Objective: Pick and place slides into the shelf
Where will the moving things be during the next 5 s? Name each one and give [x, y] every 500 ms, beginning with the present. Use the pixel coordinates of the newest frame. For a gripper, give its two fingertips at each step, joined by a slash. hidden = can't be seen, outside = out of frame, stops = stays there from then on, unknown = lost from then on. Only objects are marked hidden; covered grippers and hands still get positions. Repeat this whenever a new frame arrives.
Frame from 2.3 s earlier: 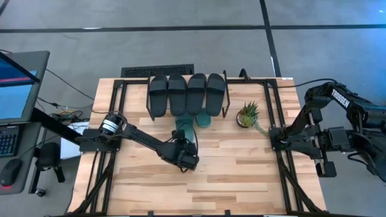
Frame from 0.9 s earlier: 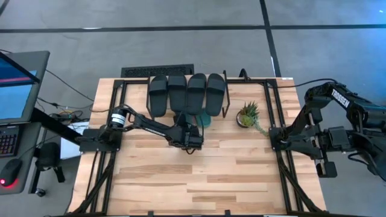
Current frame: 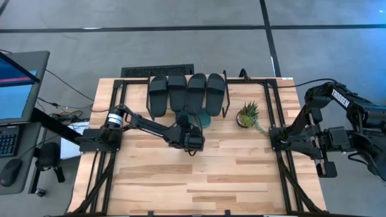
robot's left gripper: [190, 127]/[190, 130] [190, 128]/[190, 132] [187, 127]/[188, 130] [187, 125]/[188, 128] [187, 125]/[188, 128] [187, 126]/[188, 130] [191, 130]/[193, 133] [193, 132]/[195, 137] [170, 117]/[171, 123] [147, 89]/[150, 94] [149, 94]/[151, 99]
robot's right gripper: [287, 147]/[286, 140] [287, 149]/[286, 142] [287, 149]/[286, 142] [287, 149]/[286, 142] [287, 149]/[286, 142] [287, 149]/[286, 142] [287, 148]/[285, 141] [285, 144]/[284, 137] [277, 125]/[277, 119] [276, 107]/[276, 101] [282, 88]/[282, 83]

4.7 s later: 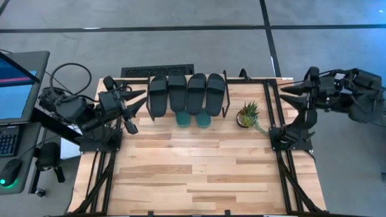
robot's left gripper: [146, 90]/[149, 95] [148, 94]/[151, 99] [143, 89]/[144, 94] [145, 93]/[146, 98] [142, 94]/[143, 99] [144, 95]/[145, 100] [160, 101]/[161, 105] stops
robot's right gripper: [278, 96]/[279, 90] [286, 101]/[285, 96] [296, 98]/[293, 92] [291, 99]/[287, 94] [300, 116]/[294, 112] [308, 131]/[302, 129] [300, 138]/[294, 136] [294, 126]/[289, 124] [306, 148]/[300, 146] [302, 169]/[296, 167] [286, 165]/[280, 163]

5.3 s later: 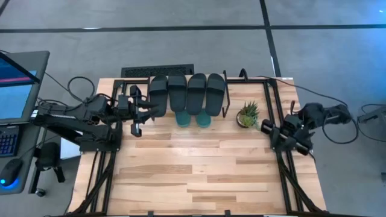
robot's left gripper: [159, 104]/[160, 108] [157, 103]/[158, 108] [154, 106]/[155, 110] [151, 108]/[151, 111] [148, 106]/[149, 109] [142, 105]/[142, 109] [134, 105]/[134, 108] [131, 104]/[132, 108] [140, 109]/[141, 112] [142, 110]/[143, 114] [145, 113]/[146, 116]
robot's right gripper: [276, 153]/[271, 150] [263, 135]/[260, 131] [256, 129]/[254, 124] [252, 127]/[250, 123] [250, 122]/[249, 118] [251, 122]/[250, 118] [251, 122]/[250, 118] [251, 122]/[250, 118] [248, 124]/[247, 120] [245, 127]/[244, 123] [243, 130]/[242, 127]

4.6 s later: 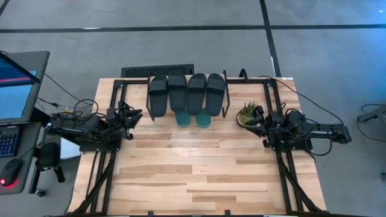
robot's left gripper: [143, 110]/[143, 114] [146, 113]/[147, 117] [149, 117]/[150, 121] [151, 124]/[151, 128] [151, 127]/[151, 131] [150, 137]/[149, 141] [151, 133]/[150, 137] [151, 130]/[151, 134] [152, 127]/[151, 131] stops

